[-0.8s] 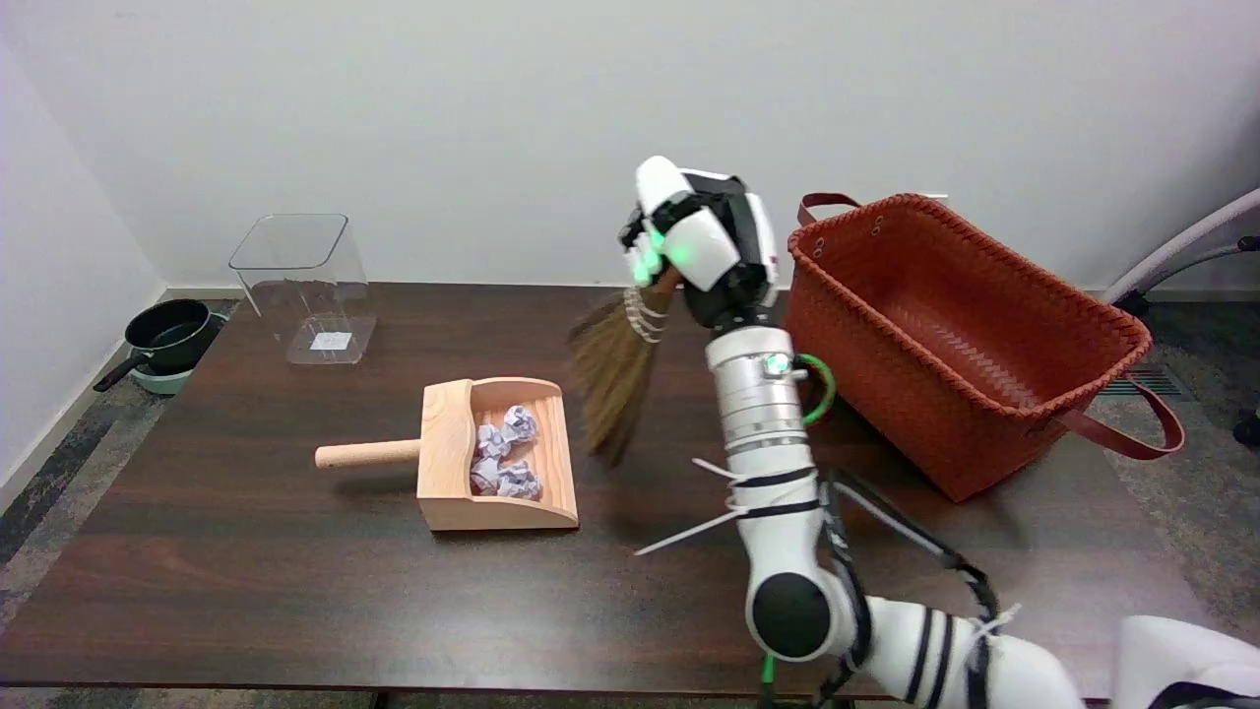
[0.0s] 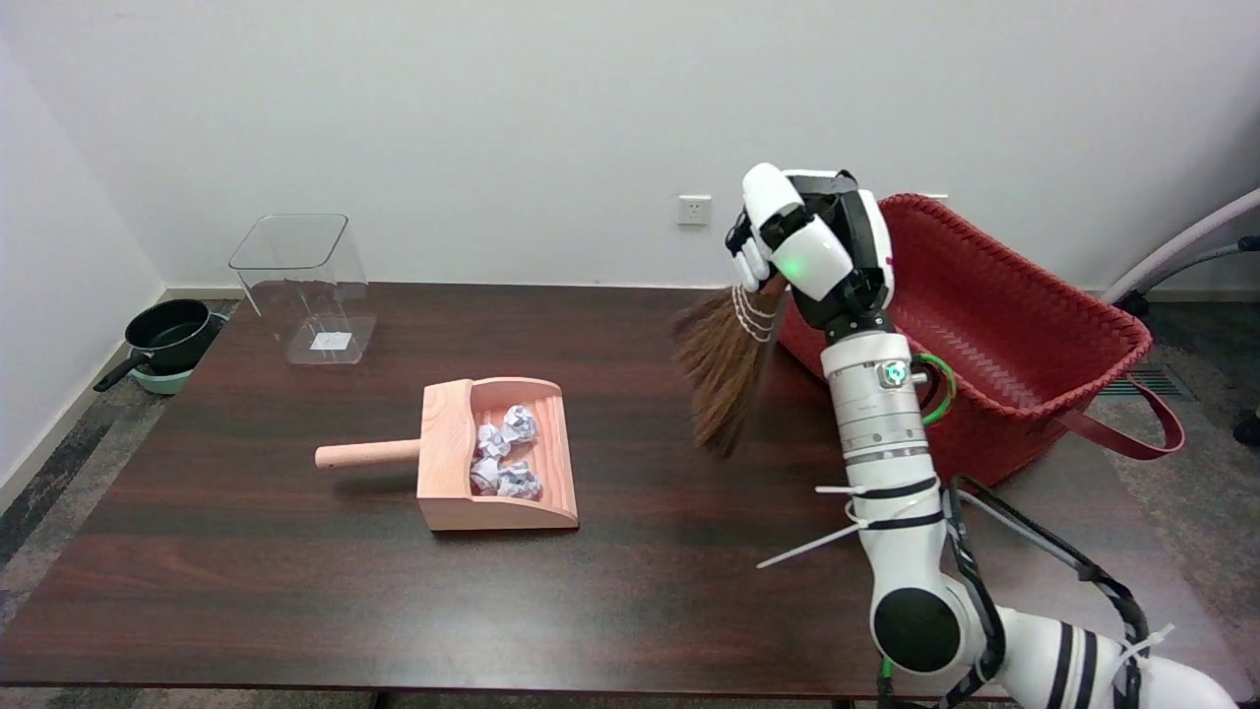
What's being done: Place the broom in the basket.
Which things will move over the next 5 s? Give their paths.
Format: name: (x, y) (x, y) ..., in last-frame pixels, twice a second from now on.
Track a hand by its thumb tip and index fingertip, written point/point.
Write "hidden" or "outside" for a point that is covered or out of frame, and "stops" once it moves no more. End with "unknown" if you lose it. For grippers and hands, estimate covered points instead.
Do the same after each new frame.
straw hand broom: (736, 345) (782, 299) (881, 216) (943, 199) (960, 254) (966, 275) (966, 250) (974, 226) (982, 203) (970, 246) (954, 286)
white five-fingered robot hand: (758, 173)/(764, 228) (782, 130)/(797, 191) (901, 41)/(913, 73) (977, 0)/(991, 31) (984, 43)/(1005, 90) (989, 63)/(1012, 116) (1009, 34)/(1027, 85) (1034, 17)/(1044, 56) (1059, 0)/(1061, 28) (983, 44)/(1008, 91) (921, 104)/(958, 147)

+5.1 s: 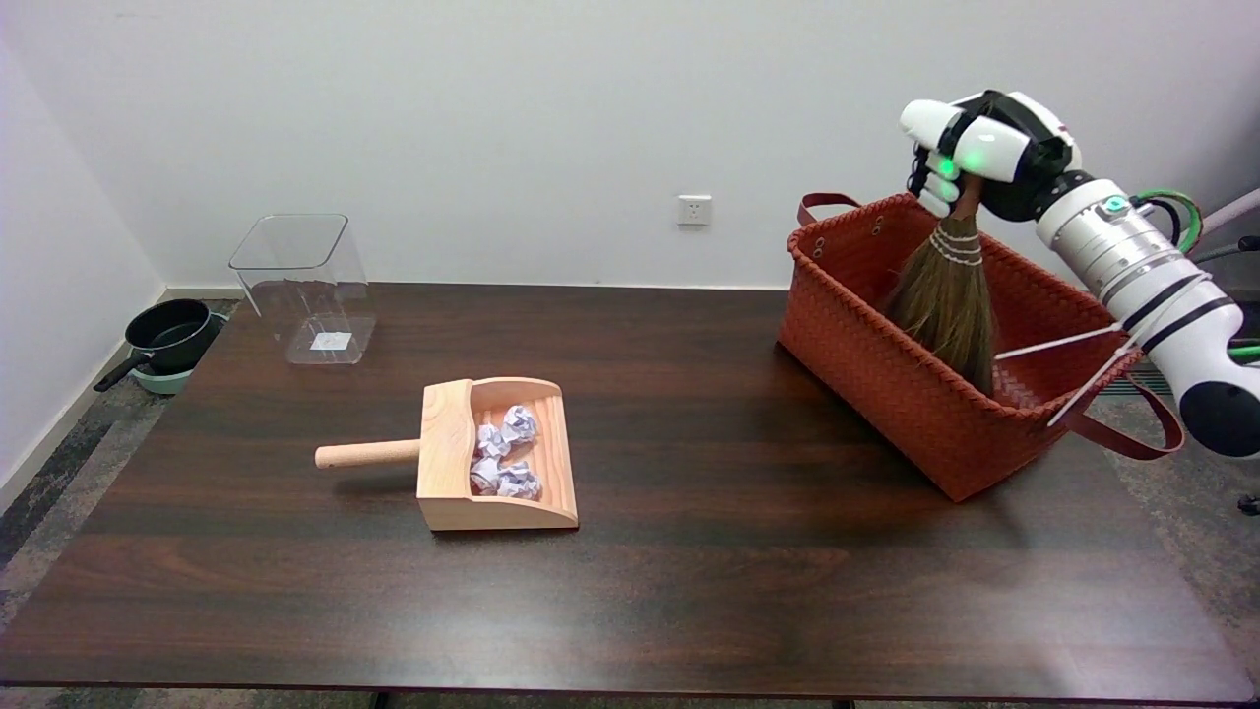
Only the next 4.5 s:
straw hand broom: (951, 293) (962, 284) (993, 241) (987, 259) (946, 317) (927, 350) (927, 360) stops
white five-fingered robot hand: (910, 116)/(949, 158) (908, 123)/(949, 167) (940, 81)/(982, 128) (937, 96)/(978, 142) (899, 157)/(939, 197) (876, 200)/(910, 222) (867, 235)/(874, 180) (870, 251)/(864, 150) (904, 226)/(895, 133) (953, 183)/(933, 120)

